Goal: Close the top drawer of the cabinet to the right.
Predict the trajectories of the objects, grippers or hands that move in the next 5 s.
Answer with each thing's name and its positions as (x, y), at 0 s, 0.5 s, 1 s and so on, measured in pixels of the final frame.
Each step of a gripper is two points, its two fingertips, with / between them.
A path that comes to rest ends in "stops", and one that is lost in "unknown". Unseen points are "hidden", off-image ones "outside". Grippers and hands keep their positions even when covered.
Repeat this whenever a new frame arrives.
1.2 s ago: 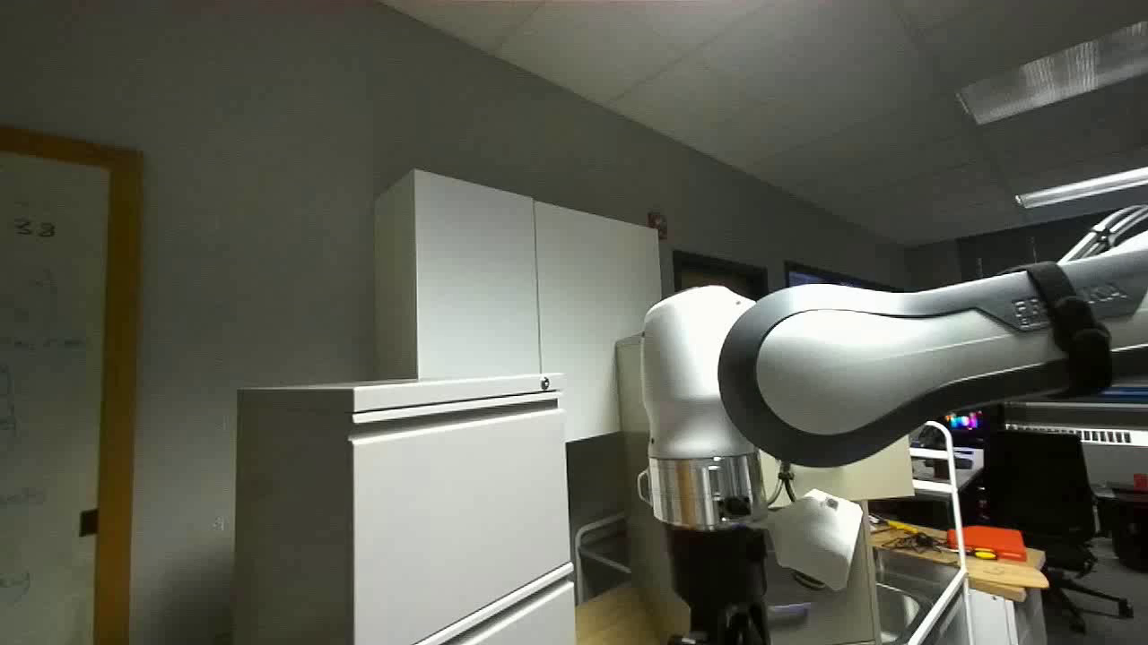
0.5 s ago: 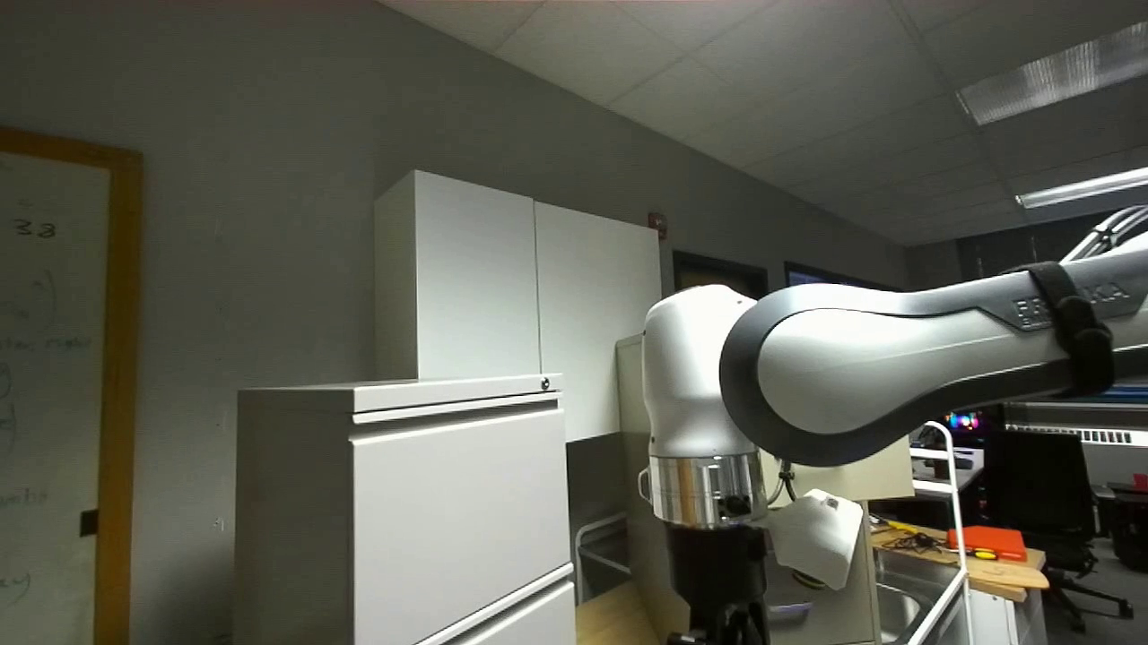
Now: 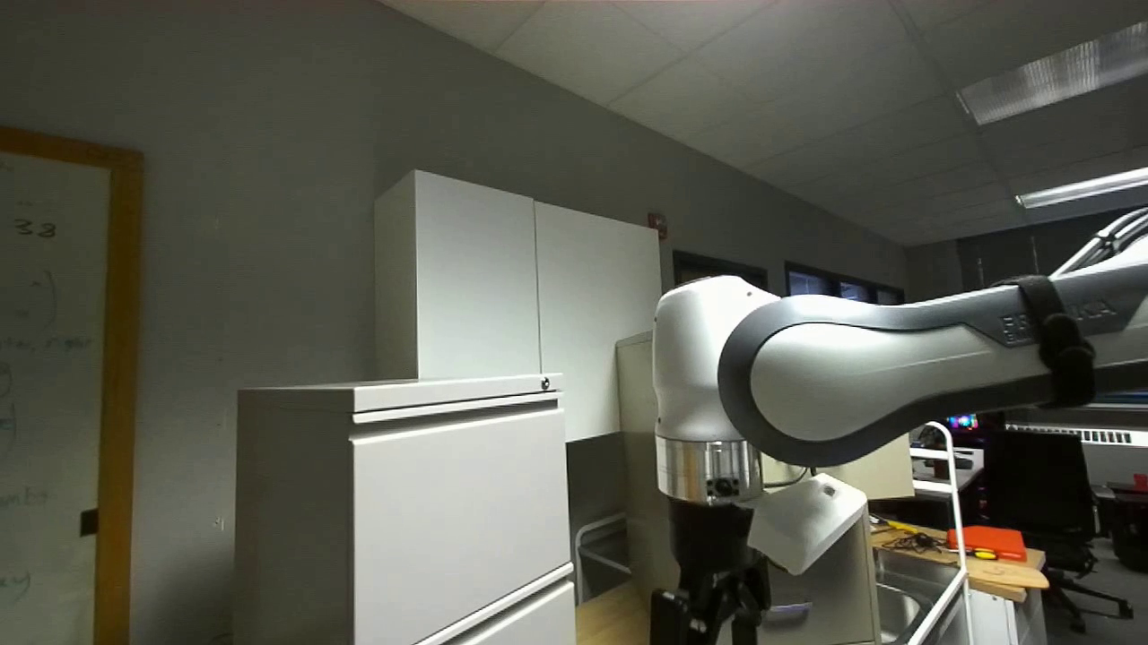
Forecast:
beige filing cabinet drawer: (802, 416) (802, 416) (802, 416) (802, 416) (802, 416) (801, 416) (795, 414) (786, 412) (779, 410) stops
gripper: outside (751, 584)/(718, 600) (760, 523)/(759, 524) (790, 472)/(789, 472) (787, 424)/(786, 424) (769, 410)/(768, 410) (763, 409)/(762, 409) (749, 408)/(748, 408) (743, 406)/(742, 406) stops

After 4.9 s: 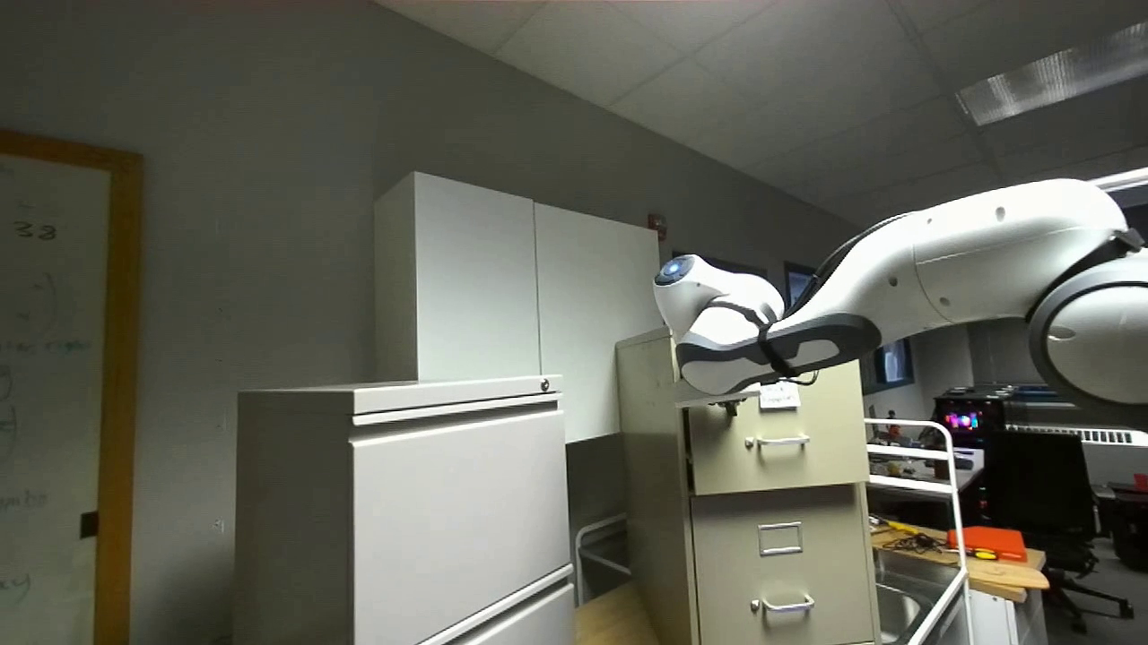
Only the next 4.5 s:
gripper: (737, 406)/(737, 406) (735, 408)/(735, 408) (734, 408)/(734, 408) (733, 407)/(732, 407) (732, 407)/(731, 407) (712, 405)/(712, 405) (669, 382)/(669, 382) (696, 379)/(695, 379) (714, 402)/(713, 402) (707, 410)/(707, 410)

